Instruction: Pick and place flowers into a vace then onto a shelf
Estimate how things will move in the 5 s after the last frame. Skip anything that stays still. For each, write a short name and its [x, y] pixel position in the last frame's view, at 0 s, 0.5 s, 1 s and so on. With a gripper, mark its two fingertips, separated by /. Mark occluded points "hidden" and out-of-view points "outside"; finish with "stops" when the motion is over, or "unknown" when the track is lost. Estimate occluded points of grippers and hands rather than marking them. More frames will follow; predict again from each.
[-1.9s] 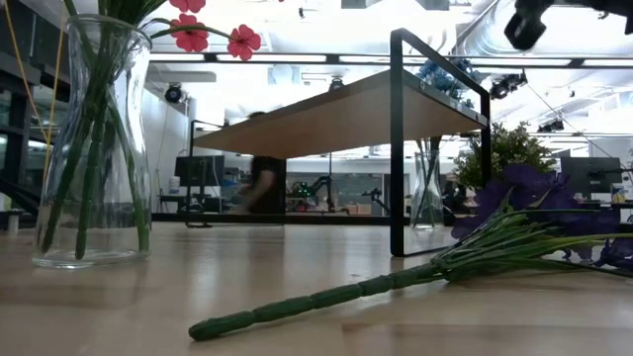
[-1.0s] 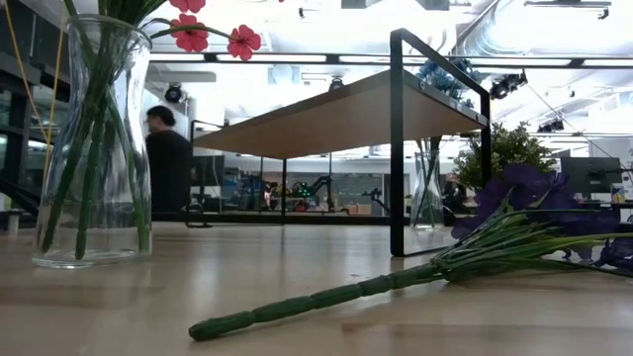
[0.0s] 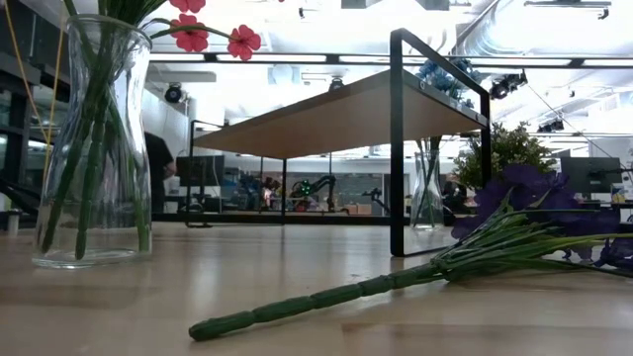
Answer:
robot's right gripper: outside outside outside outside outside [570, 105]/[497, 128] [529, 146]/[457, 155] [533, 152]/[460, 162] [544, 213]/[479, 211] [522, 239]/[468, 229] [517, 259]/[475, 249]

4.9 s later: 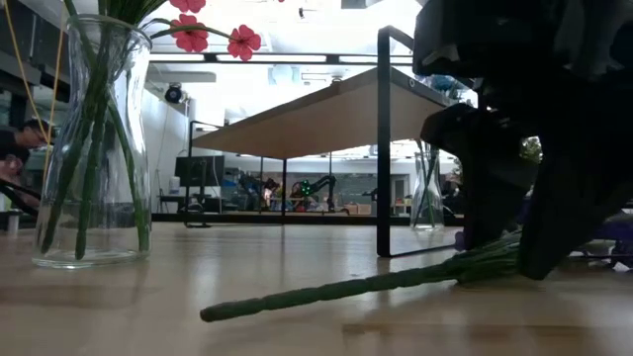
purple artificial flower bunch: [491, 251] [494, 248] hidden hidden hidden hidden [525, 4] [479, 5] hidden hidden hidden
robot's right gripper: [519, 260]/[471, 248] [520, 259]/[513, 258] [595, 244]/[592, 244] outside outside outside outside outside outside outside outside

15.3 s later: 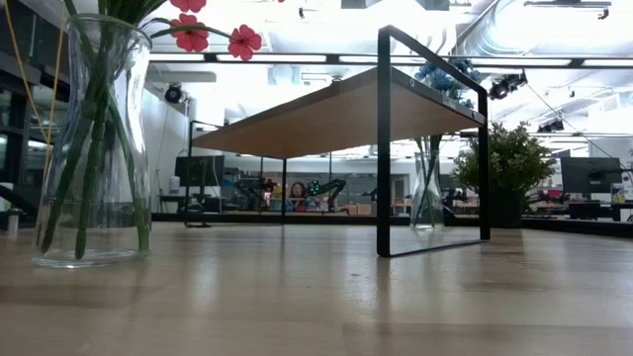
purple artificial flower bunch: hidden hidden hidden hidden hidden hidden hidden [387, 4] [380, 12] [369, 24] [360, 38]
robot's left gripper: outside outside outside outside outside outside outside outside outside [291, 16]/[301, 9] [287, 22]/[297, 17]
robot's right gripper: outside outside outside outside outside outside outside outside [379, 3]/[379, 3] [389, 59]/[389, 59] [389, 70]/[389, 70]

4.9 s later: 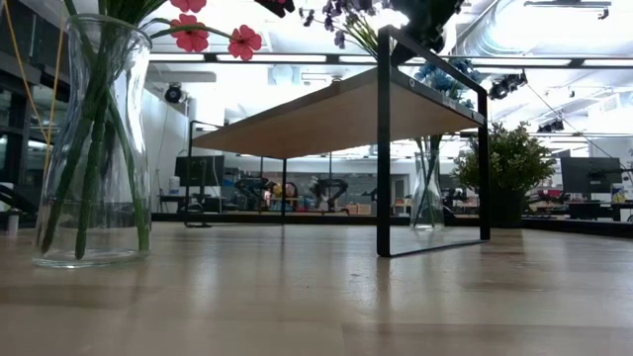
purple artificial flower bunch: [360, 36] [359, 52] [357, 63] [355, 68] [353, 71] [356, 57] [361, 33] [366, 19] [399, 11] [421, 5] [447, 9]
robot's left gripper: [287, 22]/[297, 17] [284, 24]/[293, 19] [281, 26]/[291, 21] [281, 26]/[291, 21] [280, 27]/[291, 21] [276, 29]/[286, 25] [277, 29]/[287, 24] stops
robot's right gripper: [390, 67]/[390, 67] [388, 84]/[388, 84] [390, 88]/[390, 88] [387, 102]/[387, 102] [388, 103]/[388, 103] [385, 99]/[385, 99] [393, 64]/[393, 64] [388, 54]/[388, 54] [402, 29]/[402, 29] outside outside

